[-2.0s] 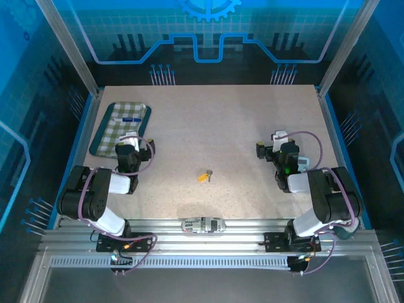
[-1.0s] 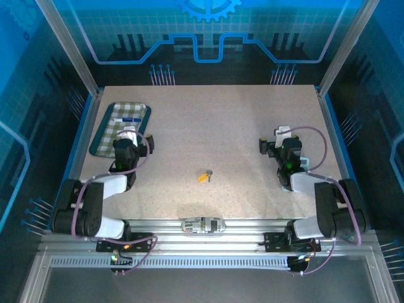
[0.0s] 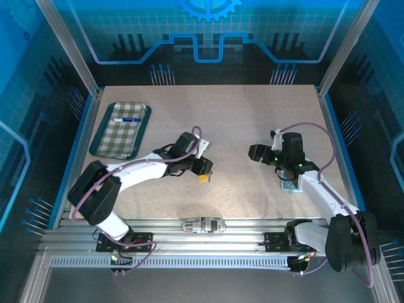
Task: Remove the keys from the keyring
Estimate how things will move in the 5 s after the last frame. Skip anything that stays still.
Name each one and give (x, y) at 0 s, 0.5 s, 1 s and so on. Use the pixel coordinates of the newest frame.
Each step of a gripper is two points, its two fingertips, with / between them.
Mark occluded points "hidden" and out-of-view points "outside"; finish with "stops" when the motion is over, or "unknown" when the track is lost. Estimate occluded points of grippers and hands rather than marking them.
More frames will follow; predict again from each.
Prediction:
key on a ring with a yellow tag: (206, 176) (206, 176) (206, 176) (206, 177) (208, 166) (210, 146) (209, 132) (210, 130) (209, 128) stops
robot's left gripper: (202, 162)/(210, 166) (205, 168)/(212, 174) (204, 172)/(211, 179) (207, 175)/(209, 177) (209, 168)/(209, 168) (208, 135)/(208, 135) (209, 125)/(209, 125) (210, 125)/(210, 125) (210, 123)/(210, 123) (208, 118)/(208, 118) (205, 116)/(206, 116)
robot's right gripper: (251, 149)/(265, 152) (252, 151)/(266, 154) (252, 151)/(266, 154) (252, 153)/(266, 156) (252, 153)/(266, 156) (243, 145)/(253, 145) (231, 135)/(236, 128) (220, 127)/(216, 120) (214, 137)/(207, 126) (213, 140)/(206, 131) (213, 137)/(206, 130)

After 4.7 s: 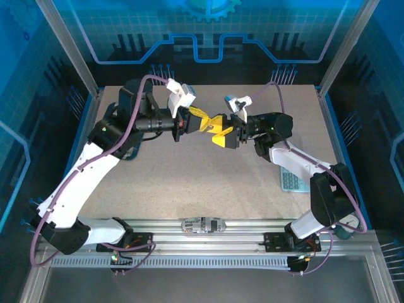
key on a ring with a yellow tag: (208, 126) (207, 127) (206, 127) (206, 126) (205, 125) (203, 126) (200, 129) (199, 132) (197, 144) (197, 148) (195, 147)
robot's left gripper: (207, 117)/(207, 117) (206, 115)/(206, 115) (206, 115)/(206, 115) (205, 115)/(205, 115) (201, 114)/(201, 114) (197, 122)/(197, 122) (185, 123)/(191, 129) (181, 131)/(189, 140) (186, 140)/(191, 152) (194, 146)/(195, 150) (195, 147)/(195, 148)
robot's right gripper: (213, 139)/(206, 130) (212, 135)/(207, 129) (211, 133)/(206, 127) (208, 130)/(206, 128) (206, 128)/(206, 128) (206, 126)/(206, 126) (202, 126)/(202, 125) (199, 131)/(199, 131) (197, 147)/(197, 147) stops

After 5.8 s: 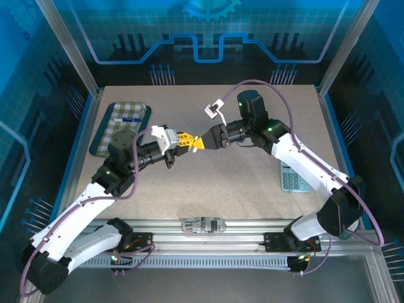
key on a ring with a yellow tag: (193, 145) (194, 138) (195, 137) (196, 137) (201, 133) (206, 138) stops
robot's left gripper: (194, 139)/(194, 139) (191, 135)/(191, 135) (190, 134)/(191, 134) (188, 136)/(189, 137) (186, 137)/(189, 142) (189, 134)/(194, 144) (197, 135)/(200, 145) (203, 138)/(205, 142) (204, 140)/(204, 140) (199, 144)/(199, 144) (197, 139)/(201, 147)
robot's right gripper: (195, 145)/(195, 145) (196, 137)/(195, 137) (195, 135)/(195, 135) (197, 136)/(197, 136) (202, 130)/(202, 130) (207, 137)/(207, 137) stops

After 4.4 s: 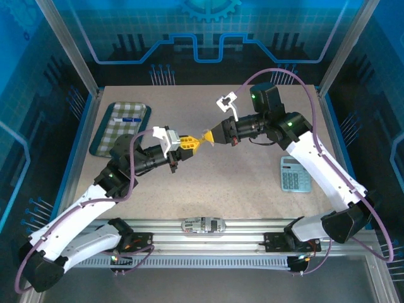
robot's left gripper: (199, 142)/(199, 143) (198, 140)/(201, 147) (200, 136)/(204, 145) (203, 141)/(203, 141) (200, 141)/(200, 142) (198, 142)/(198, 143) (195, 139)/(200, 148) (196, 136)/(201, 147) (200, 131)/(204, 140) (204, 138)/(204, 138) (204, 137)/(204, 139)

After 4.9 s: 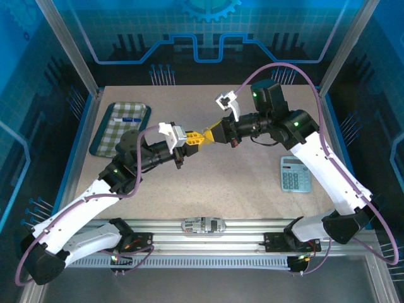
robot's left gripper: (204, 138)/(204, 138) (197, 131)/(205, 147) (204, 128)/(211, 143) (208, 130)/(212, 139) (208, 133)/(209, 137) (208, 135)/(208, 136) (208, 136)/(208, 136) (209, 141)/(210, 141) (206, 136)/(206, 136) (207, 139)/(207, 139) (210, 142)/(210, 142)
robot's right gripper: (207, 135)/(207, 134) (206, 134)/(206, 133) (205, 135)/(206, 135) (205, 135)/(205, 135) (205, 136)/(205, 135) (206, 135)/(206, 135) (210, 136)/(211, 136) (216, 142)/(216, 141) (213, 143)/(215, 138) (220, 132)/(224, 121) (215, 146)/(212, 137)

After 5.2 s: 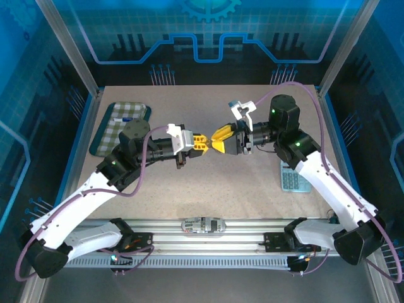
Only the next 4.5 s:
robot's left gripper: (210, 143)/(210, 143) (210, 141)/(210, 142) (209, 142)/(209, 142) (210, 142)/(210, 142) (211, 141)/(211, 142) (211, 139)/(211, 140) (209, 135)/(209, 136) (208, 134)/(208, 134) (206, 135)/(207, 135) (209, 142)/(209, 142)
robot's right gripper: (214, 145)/(212, 140) (212, 146)/(211, 140) (212, 149)/(211, 146) (211, 146)/(211, 145) (210, 143)/(210, 142) (209, 142)/(210, 140) (206, 139)/(207, 137) (204, 138)/(205, 137) (206, 137)/(206, 137) (212, 143)/(212, 143)

